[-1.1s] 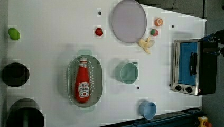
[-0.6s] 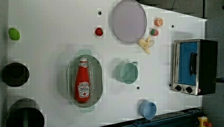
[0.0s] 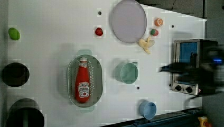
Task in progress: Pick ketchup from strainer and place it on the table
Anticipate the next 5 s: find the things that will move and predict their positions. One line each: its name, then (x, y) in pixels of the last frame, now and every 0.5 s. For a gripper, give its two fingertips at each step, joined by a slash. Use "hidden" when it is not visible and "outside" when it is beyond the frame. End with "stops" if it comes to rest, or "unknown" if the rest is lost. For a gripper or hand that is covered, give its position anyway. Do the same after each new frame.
red ketchup bottle: (83, 82) (83, 82) (83, 82) (83, 82) (85, 82) (88, 84) (97, 80) (120, 67) (152, 55) (168, 59) (156, 62)
black robot gripper: (161, 68)/(158, 72) (110, 86)/(108, 88) (88, 87)/(86, 88) (81, 85)/(78, 85) (82, 86)/(79, 87) (84, 88)/(81, 88) (93, 85)/(89, 85) (115, 72)/(111, 72) (148, 58)/(145, 58) (165, 60)/(162, 61) (153, 63)/(150, 63)

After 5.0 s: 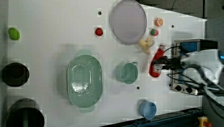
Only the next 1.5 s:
red ketchup bottle: (157, 62) (147, 65) stops
black robot gripper: (154, 63)/(151, 63) (145, 63)/(142, 64) (154, 64)/(164, 71) (203, 44)/(213, 57)

